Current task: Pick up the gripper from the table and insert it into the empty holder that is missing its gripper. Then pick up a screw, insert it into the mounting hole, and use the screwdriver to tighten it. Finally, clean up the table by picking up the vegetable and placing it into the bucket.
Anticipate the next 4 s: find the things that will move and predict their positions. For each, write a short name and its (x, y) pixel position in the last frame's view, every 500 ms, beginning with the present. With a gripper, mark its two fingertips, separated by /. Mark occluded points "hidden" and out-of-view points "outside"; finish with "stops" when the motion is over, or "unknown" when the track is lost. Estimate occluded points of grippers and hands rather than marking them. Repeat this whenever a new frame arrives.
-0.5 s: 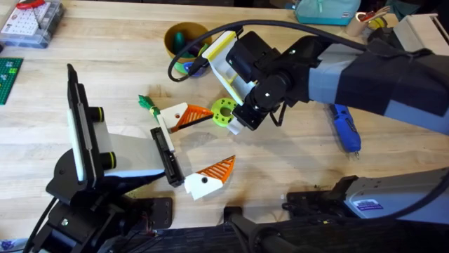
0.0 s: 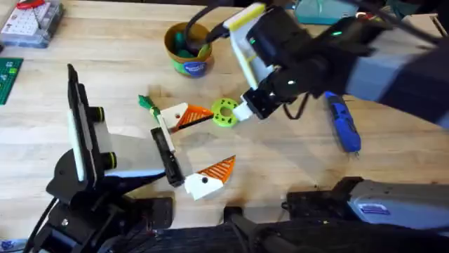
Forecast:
right gripper: (246, 110)/(243, 105) (240, 113)/(237, 109) (234, 117)/(231, 113) (229, 120)/(226, 116) (228, 121)/(225, 117) (231, 118)/(228, 114) (240, 108)/(237, 103) (251, 93)/(248, 89) (253, 92)/(250, 88)

